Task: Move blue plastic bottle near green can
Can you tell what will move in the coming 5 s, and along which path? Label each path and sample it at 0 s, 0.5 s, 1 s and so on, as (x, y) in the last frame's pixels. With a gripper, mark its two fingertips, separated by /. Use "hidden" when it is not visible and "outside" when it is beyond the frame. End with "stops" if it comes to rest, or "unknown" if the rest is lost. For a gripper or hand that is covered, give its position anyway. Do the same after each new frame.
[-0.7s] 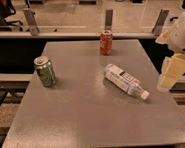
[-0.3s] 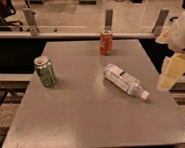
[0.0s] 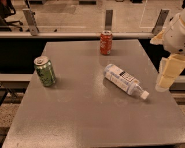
blue-labelled clear plastic bottle: (125, 81) (125, 81) (125, 81) (125, 81) (125, 81) (125, 81) (125, 81) (124, 81) (118, 78) (108, 75) (97, 75)
robot gripper: (161, 89)/(151, 42) (154, 91)/(145, 48) (146, 95)/(140, 53) (139, 97)/(137, 58) (132, 97)/(135, 61) (125, 98)/(132, 63) (122, 96)/(131, 69) (123, 91)/(130, 75) (119, 87)/(124, 75) (110, 85)/(114, 72) (99, 85)/(103, 72)

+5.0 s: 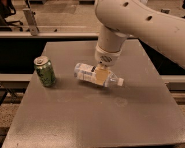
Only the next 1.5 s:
blue-labelled clear plastic bottle: (97, 75) (87, 77) (79, 79) (77, 80)
robot gripper: (99, 85)/(103, 72) (90, 86)/(93, 73) (83, 87)/(85, 74) (81, 88)/(83, 75)

